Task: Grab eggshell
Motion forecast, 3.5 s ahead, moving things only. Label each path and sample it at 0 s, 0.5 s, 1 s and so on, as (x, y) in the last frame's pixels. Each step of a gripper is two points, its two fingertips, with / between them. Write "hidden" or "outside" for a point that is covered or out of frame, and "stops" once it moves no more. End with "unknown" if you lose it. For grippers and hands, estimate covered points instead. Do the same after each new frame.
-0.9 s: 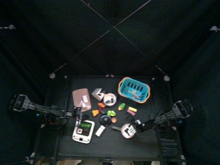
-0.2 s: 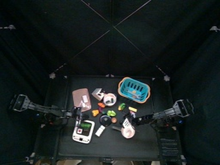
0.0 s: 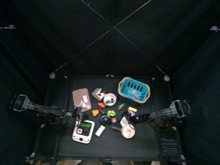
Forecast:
white slotted spatula: (126, 119) (122, 119) stops
robot's right gripper: (116, 120)/(120, 116) (113, 120)/(118, 115) (113, 120)/(118, 115) (113, 119)/(117, 116) (113, 119)/(115, 116) stops

